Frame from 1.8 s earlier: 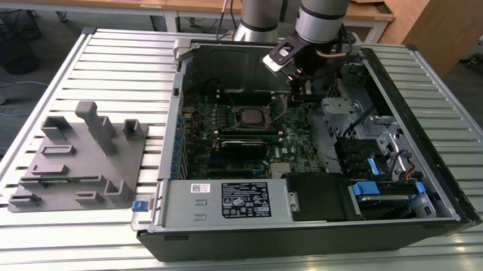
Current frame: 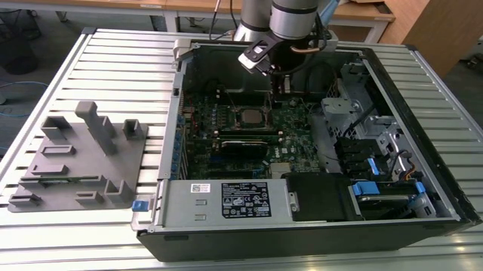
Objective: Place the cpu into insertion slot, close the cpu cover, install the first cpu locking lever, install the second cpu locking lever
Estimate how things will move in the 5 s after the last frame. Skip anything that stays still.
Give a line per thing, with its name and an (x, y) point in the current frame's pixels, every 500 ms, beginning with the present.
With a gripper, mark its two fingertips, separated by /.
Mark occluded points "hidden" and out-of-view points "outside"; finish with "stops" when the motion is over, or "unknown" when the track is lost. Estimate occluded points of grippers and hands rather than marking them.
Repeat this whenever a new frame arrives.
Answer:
metal CPU socket cover: (268, 108) (263, 110) (259, 113) (254, 116) stops
gripper: (277, 114)/(277, 114) (274, 115)/(273, 114) (271, 115)/(270, 114) (270, 115)/(270, 114) (270, 115)/(270, 114) (267, 115)/(267, 115) stops

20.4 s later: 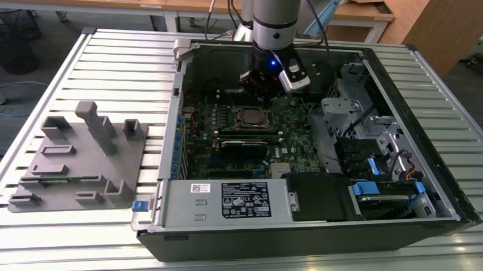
gripper: (265, 112)/(265, 112) (263, 112)/(263, 112) (262, 113)/(262, 113) (261, 113)/(261, 113) (259, 114)/(259, 114) (258, 115)/(258, 115) (258, 116)/(258, 116) (258, 117)/(258, 117) (256, 117)/(256, 117) (251, 117)/(251, 117) (246, 118)/(246, 118)

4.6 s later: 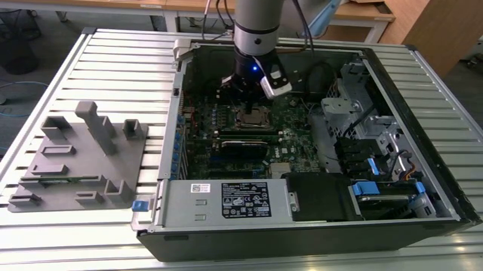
gripper: (250, 117)/(250, 117) (246, 118)/(245, 118) (243, 119)/(243, 119) stops

